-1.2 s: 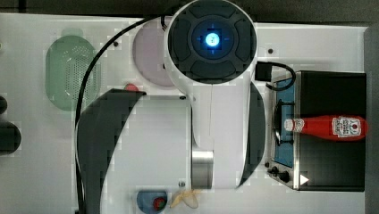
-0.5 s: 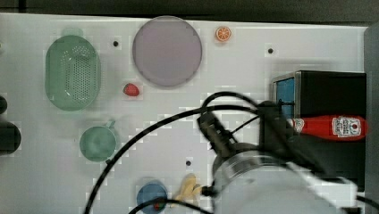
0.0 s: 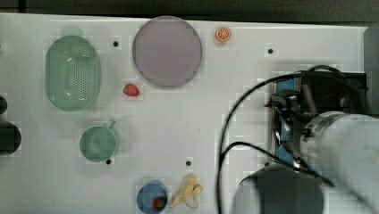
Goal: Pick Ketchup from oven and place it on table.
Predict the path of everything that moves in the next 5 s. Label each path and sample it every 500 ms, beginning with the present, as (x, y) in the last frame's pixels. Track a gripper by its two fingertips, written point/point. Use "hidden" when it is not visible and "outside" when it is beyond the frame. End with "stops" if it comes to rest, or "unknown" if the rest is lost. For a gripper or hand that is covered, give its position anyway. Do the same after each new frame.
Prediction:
red ketchup bottle: hidden hidden (329, 127) (328, 127) (325, 126) (326, 122) (328, 115) (300, 105) hidden (172, 134) hidden
gripper: (294, 146)/(279, 106) (333, 151)/(328, 115) (364, 152)/(363, 119) (346, 147)/(349, 116) (341, 139)/(344, 111) (347, 137)/(350, 114) (360, 120)/(362, 96) (356, 114)/(350, 81) (240, 87)/(223, 61) (185, 113)/(168, 97) (200, 133)/(188, 119)

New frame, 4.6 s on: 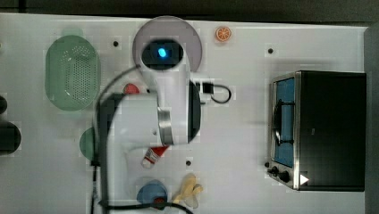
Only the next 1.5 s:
gripper: (186, 122)/(171, 107) (204, 134)/(192, 119) (211, 136)/(196, 116) (213, 119)/(197, 97)

